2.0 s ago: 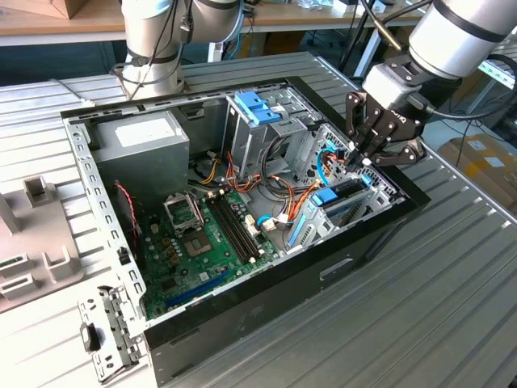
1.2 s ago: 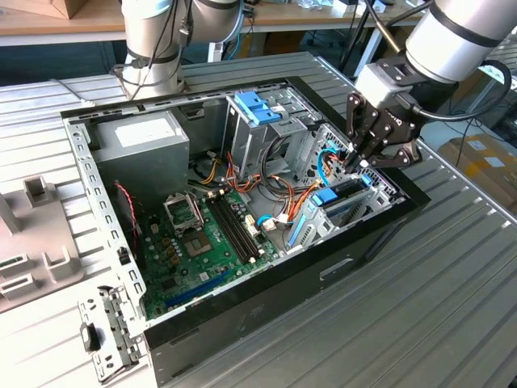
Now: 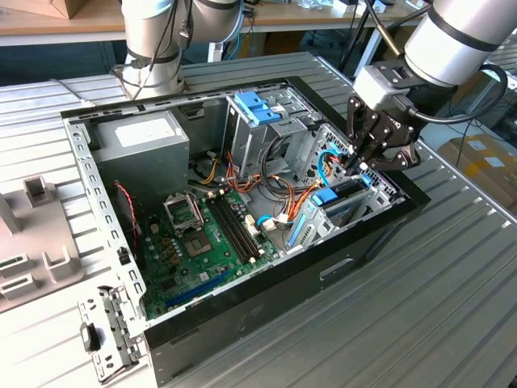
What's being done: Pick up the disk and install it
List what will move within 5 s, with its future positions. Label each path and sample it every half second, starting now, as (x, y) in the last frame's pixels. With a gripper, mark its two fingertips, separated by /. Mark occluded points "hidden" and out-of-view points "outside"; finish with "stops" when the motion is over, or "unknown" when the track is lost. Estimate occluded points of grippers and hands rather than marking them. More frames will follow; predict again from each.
black power cable connector: (345, 170) (345, 171) (346, 173) (348, 174) (349, 176) stops
gripper: (353, 166)/(355, 169) (352, 167)/(355, 170) (353, 169)/(356, 172) (355, 171)/(358, 175) (355, 172)/(358, 176) (355, 173)/(358, 176) (355, 174)/(358, 177) (355, 174)/(357, 178) (354, 175)/(357, 179) (354, 176)/(357, 180) (351, 173)/(359, 183)

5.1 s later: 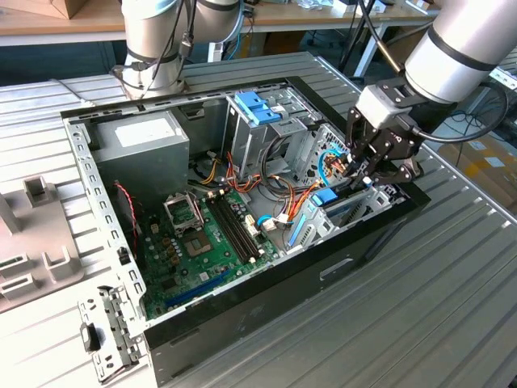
gripper: (351, 173)/(359, 183) (352, 172)/(360, 182) (355, 166)/(363, 177) (356, 162)/(365, 173) (359, 168)/(359, 169) (359, 170)/(359, 171) (358, 172)/(358, 173) (356, 175)/(357, 175) (356, 176)/(356, 176) (359, 172)/(359, 173) (363, 169)/(363, 169)

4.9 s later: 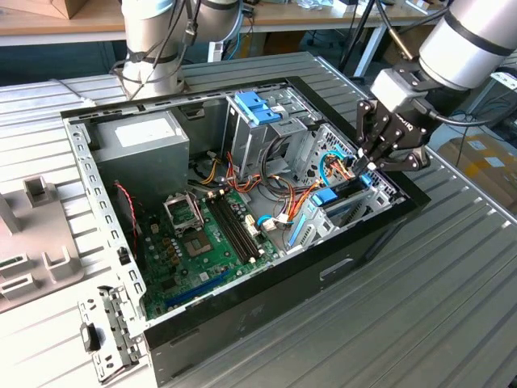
gripper: (362, 169)/(363, 169) (367, 166)/(368, 166) (371, 163)/(372, 163) (373, 161)/(373, 161) (373, 161)/(374, 161) (373, 161)/(374, 161) (373, 161)/(374, 161) (369, 156)/(378, 166) (370, 152)/(380, 165) (366, 153)/(377, 166) (358, 152)/(368, 165)

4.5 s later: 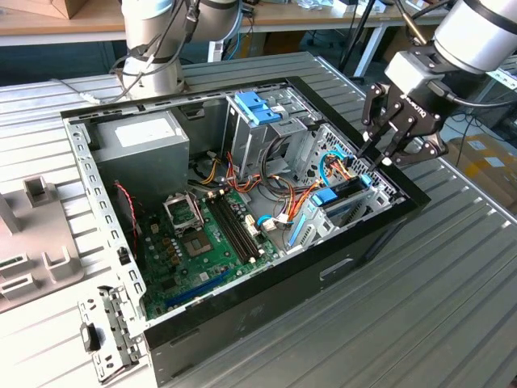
gripper: (366, 153)/(377, 166) (358, 152)/(368, 165) (355, 152)/(365, 166) (355, 149)/(365, 163) (355, 147)/(365, 161) (356, 145)/(366, 159) (351, 148)/(361, 162) (348, 157)/(357, 170) (351, 162)/(353, 165) stops

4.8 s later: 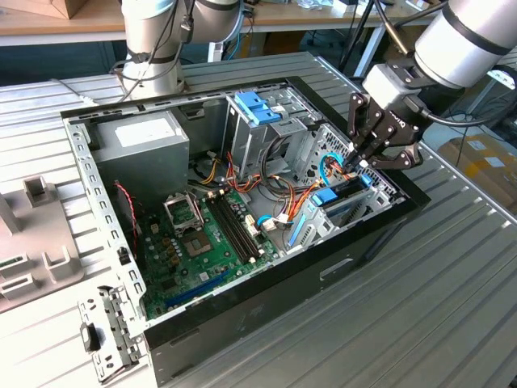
gripper: (351, 162)/(354, 166) (351, 165)/(353, 168) (351, 167)/(353, 170) (351, 167)/(353, 170) (351, 167)/(353, 171) (350, 169)/(353, 172) (350, 170)/(352, 174) (350, 172)/(352, 175) stops

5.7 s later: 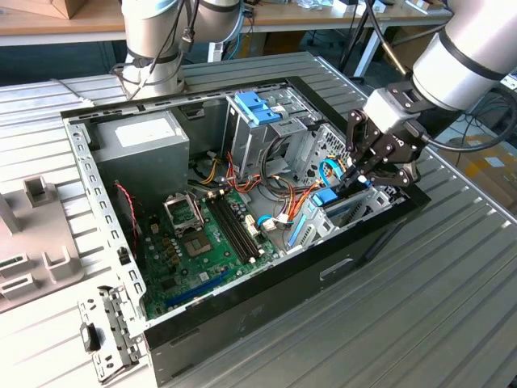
gripper: (351, 177)/(353, 181) (351, 178)/(353, 181) (349, 176)/(355, 183) (348, 174)/(356, 185) (353, 165)/(361, 176) (354, 164)/(358, 170) (354, 170)/(354, 170) (352, 174)/(352, 175) (351, 178)/(351, 178) (352, 178)/(352, 178) (356, 174)/(356, 174)

